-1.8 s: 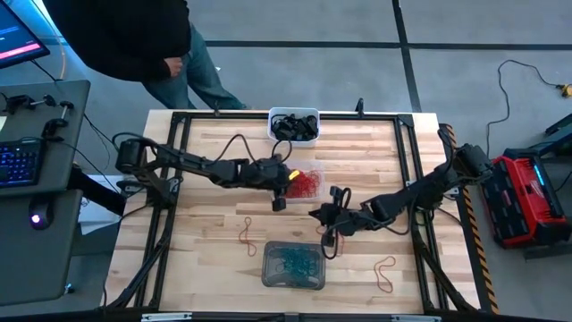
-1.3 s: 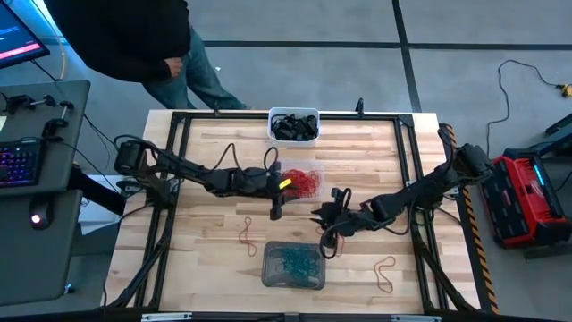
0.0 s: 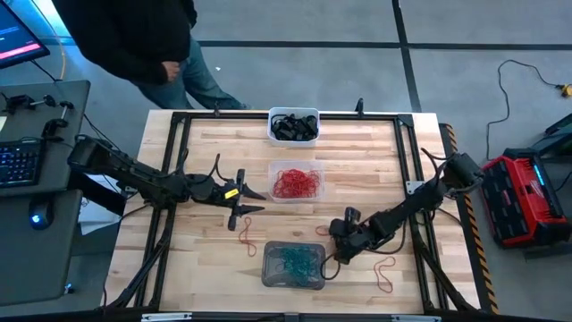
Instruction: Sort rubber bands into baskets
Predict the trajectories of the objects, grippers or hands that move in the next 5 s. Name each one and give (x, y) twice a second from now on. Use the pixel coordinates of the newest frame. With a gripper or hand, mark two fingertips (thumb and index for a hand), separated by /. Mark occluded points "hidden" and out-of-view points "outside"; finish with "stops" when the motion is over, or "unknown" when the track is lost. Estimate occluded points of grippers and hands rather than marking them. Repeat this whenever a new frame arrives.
red rubber band: (333, 239) (326, 236) (314, 218) (302, 199) (293, 184) stops
hand on the right: (179, 64)/(175, 79) (187, 55)/(184, 69) outside outside outside outside outside (154, 22)/(147, 45) (169, 32)/(162, 50) (193, 49)/(186, 60) (198, 49)/(192, 60)
robot's left gripper: (266, 200)/(265, 208) (266, 200)/(265, 208) (266, 200)/(265, 208) (266, 201)/(265, 209) (265, 201)/(264, 209) (262, 209)/(261, 216) (258, 215)/(257, 220) (243, 226)/(242, 231) (247, 225)/(243, 234) (250, 226)/(245, 233) (246, 231)/(246, 231)
robot's right gripper: (332, 237)/(333, 233) (325, 225)/(325, 225) (306, 190)/(306, 190) (294, 174)/(294, 174) (291, 179)/(291, 177) (291, 182)/(292, 177) (307, 191)/(307, 191) (323, 193)/(323, 193) stops

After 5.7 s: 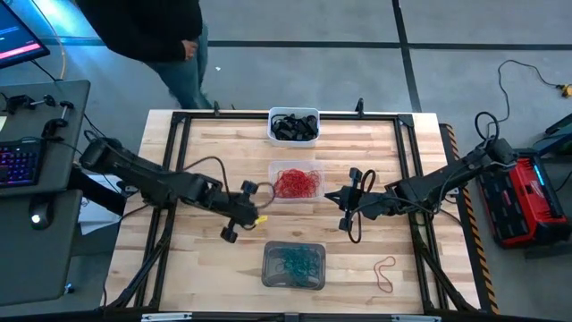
red rubber band: (259, 219) (274, 220) (281, 220) (281, 220) (281, 220) (281, 220) (281, 220) (279, 219) (277, 218) (276, 210) (282, 192)
hand on the right: (197, 45)/(192, 56) (179, 29)/(176, 41) (169, 19)/(167, 32) (164, 19)/(162, 32) (163, 25)/(161, 38) (184, 36)/(181, 49) (194, 42)/(192, 55) (196, 46)/(194, 59) stops
robot's left gripper: (258, 218)/(258, 218) (277, 185)/(277, 185) (284, 189)/(284, 189) (279, 217)/(279, 217) (271, 220)/(271, 220) (265, 210)/(265, 211) (263, 207)/(263, 215) (265, 202)/(265, 210) (261, 207)/(261, 207) (266, 205)/(266, 205) (283, 180)/(283, 180)

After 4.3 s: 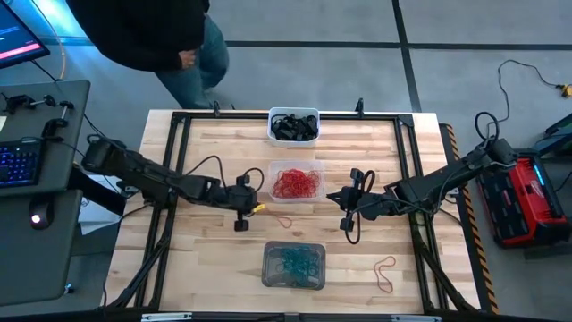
red rubber band: (275, 217) (278, 199) (289, 182) (295, 180) stops
hand on the right: (196, 52)/(193, 64) (196, 52)/(193, 65) (201, 44)/(198, 57) (200, 41)/(197, 55) (205, 45)/(200, 57) (215, 44)/(210, 57) (217, 42)/(213, 55) (212, 42)/(209, 55) (208, 41)/(205, 54) (189, 39)/(186, 56) (171, 38)/(167, 58)
robot's left gripper: (261, 207)/(261, 207) (278, 192)/(278, 192) (291, 170)/(291, 170) (300, 162)/(300, 162) (301, 175)/(301, 175) (299, 181)/(299, 186) (296, 178)/(297, 187) (276, 176)/(276, 186) (264, 177)/(263, 186) stops
robot's right gripper: (327, 196)/(327, 196) (327, 196)/(327, 196) (327, 196)/(327, 196) (327, 196)/(327, 196) (327, 196)/(327, 196) (327, 196)/(327, 196) (328, 198)/(328, 198) (329, 206)/(329, 206) (348, 228)/(348, 228) (370, 247)/(370, 246) (380, 259)/(380, 258)

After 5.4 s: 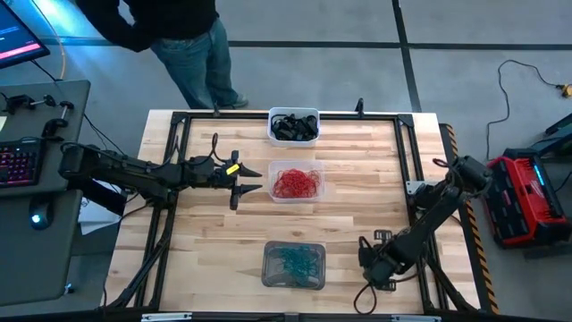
robot's left gripper: (262, 176)/(262, 185) (261, 178)/(262, 187) (262, 178)/(262, 186) (262, 177)/(262, 186) (262, 177)/(262, 186) (262, 177)/(262, 186) (262, 178)/(262, 187) (261, 178)/(262, 187) (262, 178)/(262, 187) (263, 173)/(263, 182) (263, 165)/(263, 171)
robot's right gripper: (378, 268)/(378, 261) (377, 266)/(377, 265) (360, 253)/(360, 253) (322, 225)/(322, 225) (297, 180)/(297, 180) (302, 158)/(302, 158) (296, 177)/(296, 177) (293, 182)/(294, 181) (287, 186)/(287, 185) (306, 179)/(306, 179) (330, 175)/(330, 175)

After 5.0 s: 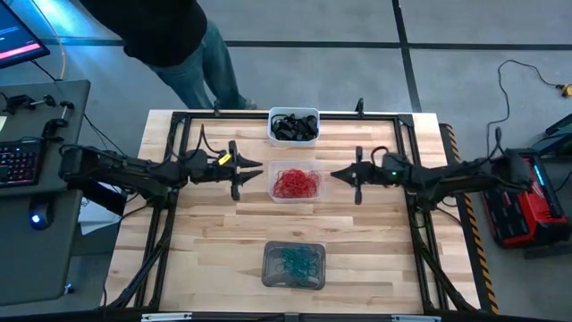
robot's left gripper: (263, 165)/(263, 171) (256, 165)/(256, 165) (238, 165)/(238, 165) (229, 163)/(229, 163) (222, 160)/(222, 160) (221, 156)/(221, 156) (218, 150)/(218, 150) stops
robot's right gripper: (330, 175)/(330, 175) (343, 169)/(343, 169) (346, 166)/(346, 166) (352, 161)/(352, 161) (359, 158)/(359, 158) (365, 156)/(365, 156) stops

